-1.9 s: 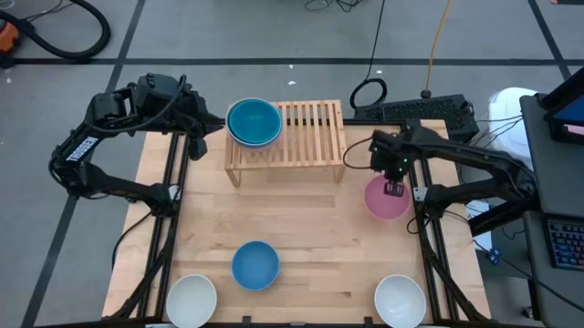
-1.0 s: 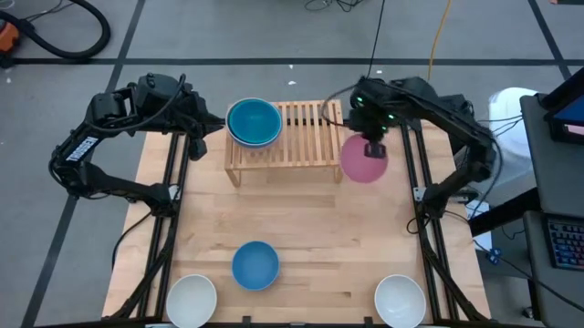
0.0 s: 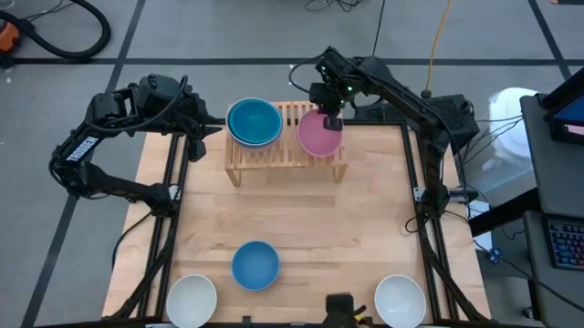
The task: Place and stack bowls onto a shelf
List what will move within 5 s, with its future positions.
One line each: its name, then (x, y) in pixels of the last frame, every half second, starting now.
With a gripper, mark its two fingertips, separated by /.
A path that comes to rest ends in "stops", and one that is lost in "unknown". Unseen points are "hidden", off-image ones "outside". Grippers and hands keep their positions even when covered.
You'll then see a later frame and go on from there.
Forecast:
robot's left gripper: (220, 123)/(222, 130) (218, 126)/(219, 133) (218, 126)/(219, 133) (213, 132)/(214, 138) (215, 166)/(215, 172) (242, 199)/(244, 203) (247, 228)/(250, 232) (243, 242)/(246, 247) (241, 241)/(244, 245) (240, 244)/(244, 248) (244, 245)/(247, 249)
robot's right gripper: (319, 112)/(319, 112) (316, 116)/(316, 114) (309, 108)/(309, 101) (333, 107)/(333, 98) (360, 104)/(362, 94) (374, 100)/(377, 90) stops

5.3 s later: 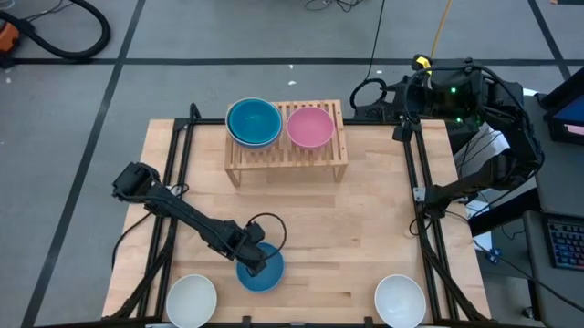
blue bowl: (260, 267) (264, 221) (267, 175) (272, 128) (286, 105) (298, 111) (303, 118) (306, 120) (306, 124) (306, 129) (306, 129)
robot's left gripper: (251, 250)/(251, 250) (252, 233)/(252, 233) (248, 168)/(248, 168) (263, 109)/(263, 109) (273, 82)/(273, 82) (295, 95)/(295, 95) (296, 99)/(297, 101) (301, 100)/(302, 102) (298, 101)/(299, 103) (301, 106)/(303, 108) (302, 109)/(302, 110)

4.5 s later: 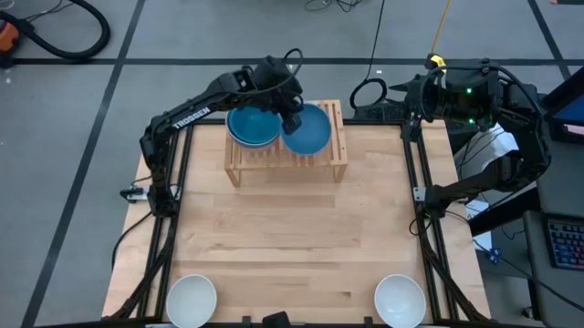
robot's left gripper: (301, 106)/(303, 108) (302, 109)/(302, 110) (301, 105)/(303, 110) (297, 100)/(299, 105) (256, 107)/(258, 112) (225, 164)/(226, 169) (208, 224)/(209, 229) (205, 267)/(206, 273) (197, 273)/(198, 278) (196, 271)/(197, 276) (201, 274)/(201, 279)
robot's right gripper: (386, 98)/(389, 88) (386, 98)/(389, 88) (386, 98)/(389, 88) (382, 98)/(386, 88) (343, 126)/(344, 118) (359, 154)/(358, 145) (370, 154)/(369, 145) (380, 151)/(379, 142) stops

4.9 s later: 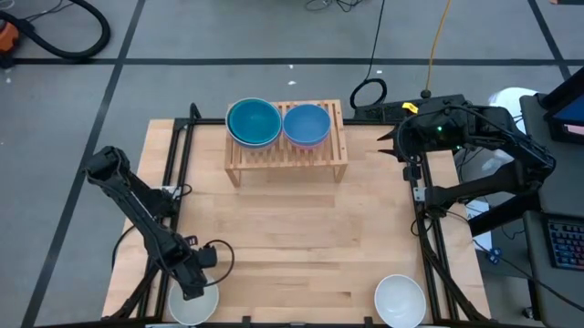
off-white bowl: (193, 299) (219, 287) (242, 266) (259, 206) (276, 147) (291, 115) (300, 114) (302, 117) stops
robot's left gripper: (199, 272)/(199, 277) (207, 277)/(207, 277) (233, 250)/(233, 250) (245, 160)/(245, 160) (269, 112)/(269, 112) (285, 85)/(285, 85) (293, 99)/(293, 99) (296, 98)/(298, 100) (295, 92)/(297, 95) (297, 95)/(298, 96) (299, 96)/(300, 100)
robot's right gripper: (378, 149)/(378, 140) (378, 149)/(377, 140) (379, 148)/(379, 139) (386, 146)/(385, 137) (387, 140)/(387, 131) (386, 137)/(387, 128) stops

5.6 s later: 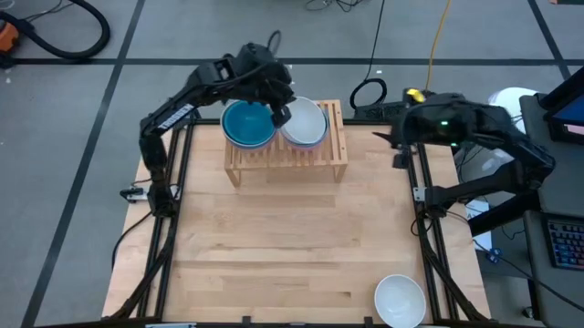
robot's left gripper: (294, 94)/(296, 99) (258, 81)/(261, 87) (238, 96)/(241, 101) stops
robot's right gripper: (372, 132)/(373, 123) (314, 129)/(314, 120) (281, 126)/(281, 117) (276, 129)/(275, 121) (284, 125)/(284, 117) (296, 105)/(296, 97) (310, 86)/(312, 79) (309, 99)/(311, 93) (312, 90)/(314, 83) (307, 93)/(308, 86) (299, 100)/(300, 93)

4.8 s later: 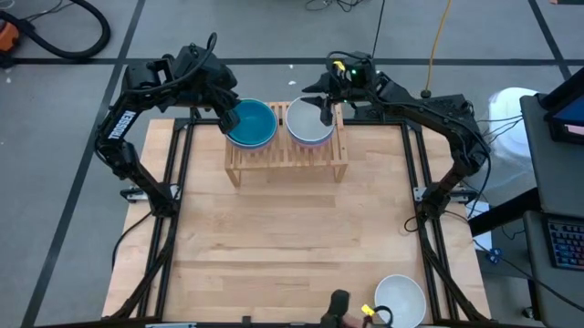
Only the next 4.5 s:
white bowl: (400, 302) (400, 302) (400, 302) (400, 302) (400, 302) (400, 302) (400, 302) (398, 301) (392, 299) (373, 273)
robot's right gripper: (302, 96)/(303, 89) (299, 99)/(300, 92) (345, 112)/(345, 103) (399, 162)/(399, 156) (406, 205)/(403, 199) (406, 237)/(404, 232) (395, 274)/(392, 269) (395, 284)/(393, 279) (383, 281)/(383, 280) (364, 257)/(364, 257)

